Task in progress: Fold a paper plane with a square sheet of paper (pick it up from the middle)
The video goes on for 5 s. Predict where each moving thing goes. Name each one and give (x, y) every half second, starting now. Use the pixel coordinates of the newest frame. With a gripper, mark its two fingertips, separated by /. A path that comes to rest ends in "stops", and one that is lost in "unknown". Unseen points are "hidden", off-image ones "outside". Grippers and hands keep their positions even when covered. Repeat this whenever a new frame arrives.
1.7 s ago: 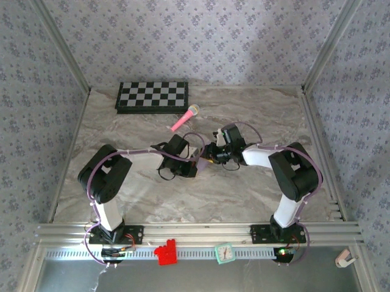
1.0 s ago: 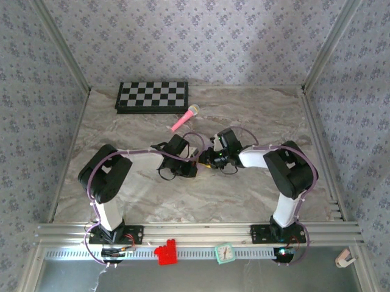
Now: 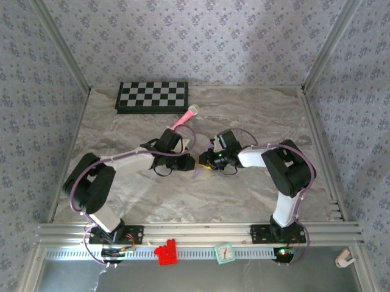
robot's left gripper: (192, 167)/(195, 167) (199, 169)/(199, 169) (200, 171)/(200, 171) (198, 173)/(198, 173) (198, 174)/(198, 174) (198, 174)/(198, 174) (199, 172)/(199, 172) (198, 175)/(198, 175) (198, 176)/(198, 176) (196, 177)/(196, 177) (190, 182)/(190, 182)

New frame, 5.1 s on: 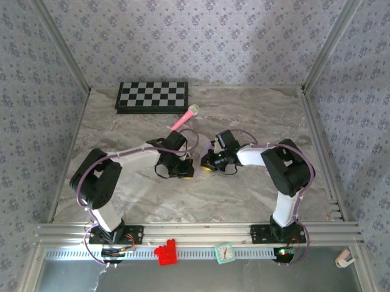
robot's left gripper: (192, 177)/(192, 177) (196, 173)/(196, 173) (196, 173)/(196, 173) (196, 173)/(196, 173) (196, 173)/(196, 173) (196, 174)/(196, 174) (196, 173)/(196, 173) (201, 165)/(202, 165) stops
robot's right gripper: (201, 166)/(202, 166) (201, 165)/(202, 166) (202, 160)/(203, 161) (201, 166)/(201, 166) (199, 167)/(200, 168) (203, 165)/(204, 165) (208, 161)/(208, 161) (208, 160)/(208, 161) (208, 159)/(209, 159) (215, 150)/(215, 151) (224, 140)/(225, 141)

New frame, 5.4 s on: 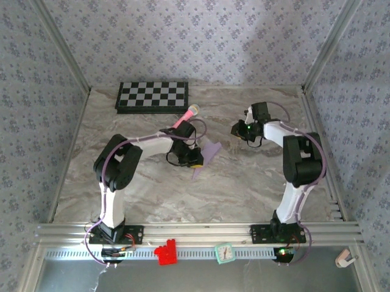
purple paper plane: (205, 157) (205, 157) (205, 157) (206, 157) (206, 158) (196, 152) (176, 147) (177, 152) (182, 157) (183, 157) (185, 158)
robot's left gripper: (200, 166)/(202, 166) (172, 138)/(185, 135) (133, 138)/(154, 134) (130, 141)/(151, 136) (131, 142)/(152, 137) (130, 142)/(150, 137) (134, 151)/(149, 139) (154, 161)/(164, 150) (166, 161)/(171, 156) (169, 158)/(173, 155) (173, 159)/(177, 155)
robot's right gripper: (232, 133)/(235, 134) (224, 142)/(235, 145) (202, 151)/(215, 153) (202, 157)/(213, 157) (208, 157)/(213, 157) (212, 154)/(213, 154) (185, 142)/(185, 142) (184, 150)/(184, 150) (187, 154)/(188, 154) (188, 154)/(189, 155) (189, 155)/(192, 156)

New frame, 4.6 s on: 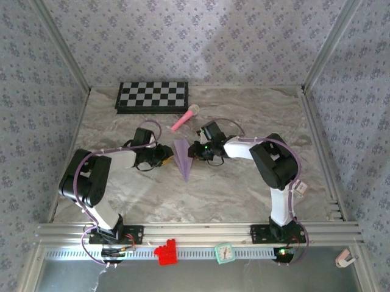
robot's left gripper: (170, 159)/(173, 155) (175, 158)/(179, 154) (178, 157)/(180, 155) (180, 152)/(180, 152) (176, 154)/(176, 154) (172, 157)/(176, 154) (184, 156)/(188, 154) (181, 161)/(188, 158) (180, 156)/(188, 153) (182, 161)/(190, 158) (185, 168)/(194, 165)
robot's right gripper: (189, 155)/(191, 156) (189, 155)/(192, 156) (191, 155)/(193, 155) (195, 153)/(196, 154) stops

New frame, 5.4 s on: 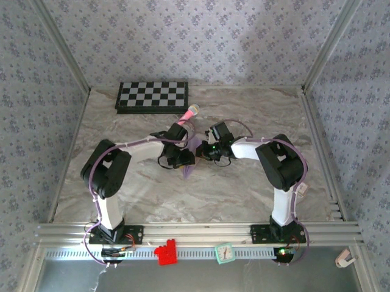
purple paper plane: (190, 153) (190, 153) (188, 145) (194, 137) (197, 134) stops
robot's left gripper: (186, 166)/(192, 164) (185, 164)/(189, 163) (186, 154)/(187, 154) (193, 140)/(194, 140) (195, 141)/(198, 141) (193, 143)/(199, 143) (194, 143)/(200, 143) (194, 141)/(200, 141) (187, 124)/(199, 123) (116, 124)/(138, 116) (93, 149)/(114, 141)
robot's right gripper: (196, 155)/(197, 155) (196, 151)/(203, 154) (216, 140)/(228, 145) (236, 141)/(254, 147) (238, 145)/(256, 151) (238, 145)/(256, 151) (238, 145)/(256, 151) (238, 145)/(256, 151) (241, 135)/(261, 142) (264, 119)/(287, 126) (271, 144)/(293, 149)

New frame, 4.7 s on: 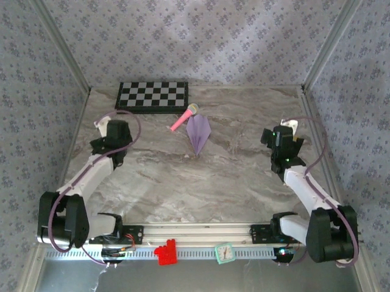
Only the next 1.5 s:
robot's left gripper: (99, 142)/(120, 132) (101, 148)/(123, 142) (108, 143)/(129, 141) (108, 140)/(129, 137)
robot's right gripper: (271, 131)/(294, 138) (266, 142)/(288, 145) (259, 141)/(280, 142) (261, 138)/(282, 139)

